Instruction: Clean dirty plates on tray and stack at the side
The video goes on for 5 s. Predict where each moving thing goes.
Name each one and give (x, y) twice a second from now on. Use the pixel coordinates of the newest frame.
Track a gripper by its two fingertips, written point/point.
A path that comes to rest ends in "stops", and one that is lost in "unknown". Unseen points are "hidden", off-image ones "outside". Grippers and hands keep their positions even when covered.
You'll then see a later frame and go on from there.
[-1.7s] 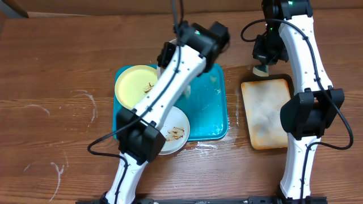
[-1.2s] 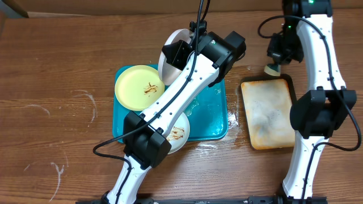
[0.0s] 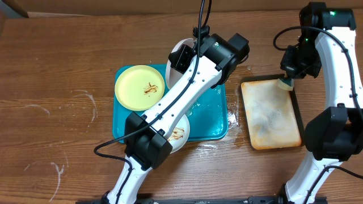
pale pink plate: (181, 64) (182, 67) (182, 70) (191, 78) (173, 62) (90, 59) (68, 78) (77, 95) stops
robot's left gripper: (170, 57)/(170, 57) (172, 61)/(172, 61) (178, 62)/(178, 62) (172, 63)/(172, 63) (148, 58)/(148, 58) (54, 68)/(54, 68) (45, 96)/(45, 96) (57, 123)/(66, 111) (53, 108)/(68, 90) (97, 92)/(114, 83) (137, 122)/(152, 119)

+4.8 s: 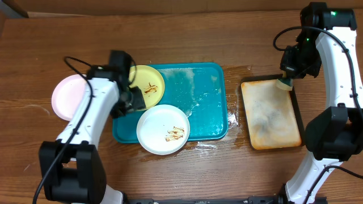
white plate: (163, 129) (165, 129) (167, 128) (172, 124) (181, 116) (190, 109) (192, 111) stops
yellow-green sponge: (285, 83) (285, 83) (284, 83) (284, 83) (283, 83) (282, 82) (265, 82) (223, 87) (257, 99) (262, 103) (264, 95)
robot's left gripper: (123, 112)/(140, 106) (146, 131)/(162, 128) (134, 139)/(151, 134) (143, 135)/(144, 135) (164, 124)/(164, 124) (164, 115)/(164, 115) (167, 116)/(167, 116) stops
robot's right gripper: (289, 78)/(289, 78) (289, 78)/(289, 78) (289, 78)/(289, 78) (288, 78)/(288, 78) (287, 78)/(287, 78) (287, 78)/(287, 78) (270, 75)/(270, 75) (220, 90)/(220, 90) (267, 94)/(267, 94) (264, 113)/(264, 113) (269, 90)/(269, 90)

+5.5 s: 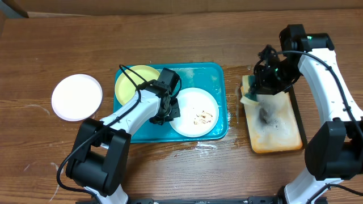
yellow-green sponge: (250, 95) (220, 112) (200, 111) (186, 112) (199, 120) (215, 114) (210, 100) (188, 109) (181, 111) (187, 111) (209, 117)
robot's right gripper: (251, 92)/(251, 92) (220, 111)/(220, 111) (195, 107)/(195, 107) (185, 117)/(185, 117) (209, 119)/(209, 119) (223, 113)/(223, 113) (207, 95)/(207, 95) (179, 115)/(179, 115) (182, 106)/(182, 106) (191, 109)/(191, 109) (218, 114)/(218, 114)

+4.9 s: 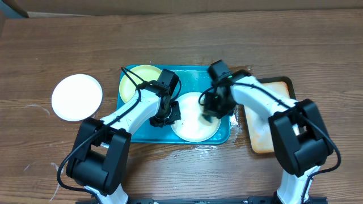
white plate: (196, 117) (200, 116) (199, 117) (201, 116) (203, 115) (204, 115) (201, 116) (203, 113) (205, 114) (207, 116) (205, 113)
yellow-green sponge: (206, 118) (217, 113) (202, 104) (207, 105) (211, 105) (215, 104) (213, 95) (237, 94) (252, 105) (255, 117) (254, 117)
robot's left gripper: (170, 122)/(170, 122) (174, 123)/(174, 123) (173, 123)/(173, 123) (173, 123)/(173, 123) (173, 123)/(173, 123) (177, 120)/(177, 120) (175, 119)/(175, 119) (178, 115)/(178, 115) (181, 113)/(182, 113) (178, 115)/(185, 115) (184, 114)/(184, 114)
robot's right gripper: (211, 114)/(211, 114) (221, 107)/(221, 107) (205, 99)/(205, 99) (186, 119)/(186, 119) (193, 117)/(193, 117) (221, 106)/(221, 106) (216, 90)/(216, 90) (247, 86)/(247, 86) (257, 98)/(258, 98) (259, 113)/(259, 113) (259, 113)/(259, 113)

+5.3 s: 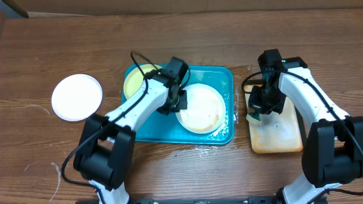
white plate: (200, 108) (188, 97) (180, 82) (187, 74) (188, 67) (190, 67) (187, 75) (180, 76) (180, 76) (132, 85) (83, 93)
yellow-green sponge: (254, 117) (259, 114) (268, 111) (273, 110) (272, 110) (271, 110) (270, 109) (270, 110) (270, 111) stops
robot's left gripper: (176, 107)/(176, 107) (166, 91)/(166, 91) (157, 77)/(157, 77) (172, 68)/(172, 68) (176, 58)/(176, 58) (180, 56)/(180, 56) (173, 60)/(173, 60) (175, 80)/(176, 80) (150, 76)/(150, 76) (95, 99)/(95, 99) (59, 116)/(59, 116)
robot's right gripper: (259, 112)/(259, 112) (257, 110)/(257, 110) (273, 107)/(273, 107) (279, 106)/(279, 106) (277, 105)/(277, 105) (277, 105)/(277, 105) (275, 105)/(275, 105) (275, 105)/(275, 105) (275, 106)/(275, 106) stops

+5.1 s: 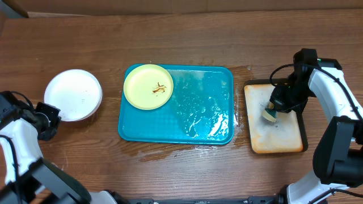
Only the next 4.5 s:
yellow plate: (148, 87) (148, 87) (148, 87) (148, 87) (148, 87) (148, 87) (148, 87) (148, 87) (151, 89) (164, 92)
yellow-green sponge: (270, 113) (270, 114) (270, 114) (268, 119) (265, 123) (264, 122) stops
robot's left gripper: (60, 119)/(60, 119) (62, 121)/(62, 119) (57, 125)/(66, 106) (95, 88)/(114, 77) (104, 93)/(126, 81) (124, 105)/(140, 97) (130, 109)/(145, 100) (129, 109)/(141, 100) (135, 106)/(135, 106) (143, 104)/(143, 104)
robot's right gripper: (275, 109)/(275, 109) (275, 111)/(275, 111) (275, 110)/(275, 110) (280, 109)/(280, 109) (270, 119)/(270, 119) stops

